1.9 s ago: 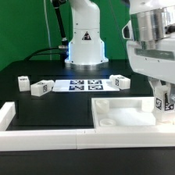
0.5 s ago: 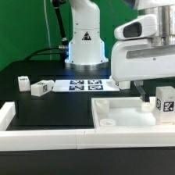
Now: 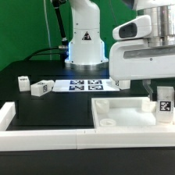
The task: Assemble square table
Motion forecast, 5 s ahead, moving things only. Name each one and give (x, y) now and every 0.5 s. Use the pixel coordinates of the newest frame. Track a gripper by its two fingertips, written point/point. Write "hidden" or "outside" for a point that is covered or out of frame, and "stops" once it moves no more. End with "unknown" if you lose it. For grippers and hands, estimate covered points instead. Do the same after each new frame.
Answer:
gripper: (158, 100)/(173, 99) (156, 99)/(169, 101) (162, 98)/(166, 102) (156, 95)/outside (150, 97)/outside (156, 100)/outside (160, 100)/(173, 102) (161, 100)/(169, 104) (165, 99)/(167, 105) (156, 99)/outside (152, 101)/outside

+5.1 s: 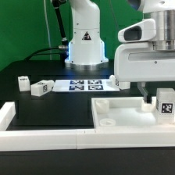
gripper: (153, 103)/outside (160, 103)/outside (159, 102)/(172, 104) (165, 101)/(169, 106) (167, 101)/(166, 107) (167, 92)/(166, 104) (167, 73)/(166, 82) (164, 68)/(165, 75) (153, 59)/(162, 62) (147, 68)/(166, 68) (148, 71)/(173, 71)

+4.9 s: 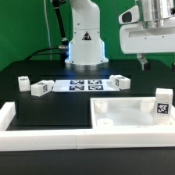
white tagged table leg: (120, 82) (120, 82) (120, 82) (120, 82) (120, 82) (120, 82) (120, 82) (120, 82) (120, 82) (117, 82) (117, 75)
gripper: (149, 70)/(173, 70) (149, 73)/outside (147, 75)/(172, 71) (142, 78)/(161, 74) (128, 76)/(146, 71) (123, 76)/(142, 71) (114, 80)/(133, 77) (113, 82)/(131, 79) (113, 83)/(128, 81) (116, 83)/(124, 81) (116, 83)/(124, 81)

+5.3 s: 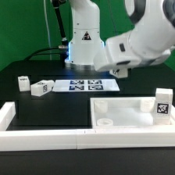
white tagged table leg: (118, 71) (116, 57) (117, 52) (108, 56) (98, 60) (103, 61) (130, 59) (128, 56) (104, 74) (102, 91) (106, 98)
gripper: (117, 71)/(126, 70) (117, 58)/(126, 57) (112, 45)/(123, 44) (110, 46)/(122, 45) (105, 48)/(119, 48) (88, 48)/(103, 51) (111, 52)/(126, 52) (124, 34)/(140, 34) (96, 56)/(110, 56) (93, 76)/(107, 75) (98, 85)/(112, 84)

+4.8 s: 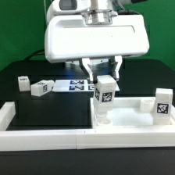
white tagged table leg: (104, 96) (108, 101) (108, 106) (106, 105) (106, 105) (106, 105) (106, 105) (106, 105) (105, 106) (106, 107) (108, 107)
gripper: (96, 83)/(110, 82) (100, 88)/(114, 87) (98, 90)/(116, 88) (92, 91)/(123, 88) (91, 91)/(123, 88) (85, 101)/(118, 97) (92, 101)/(124, 94) (89, 102)/(122, 95) (97, 100)/(112, 97) (98, 100)/(109, 101) (102, 99)/(106, 102)

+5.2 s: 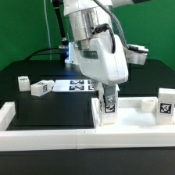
gripper: (103, 100)/(108, 102) (97, 101)/(124, 102) (91, 105)/(125, 101) (101, 103)/(116, 102) (102, 102)/(111, 104) (108, 102)/(113, 105) (99, 100)/(122, 103) (92, 103)/(126, 100) (91, 105)/(118, 101) (99, 102)/(113, 102) (102, 102)/(111, 104)

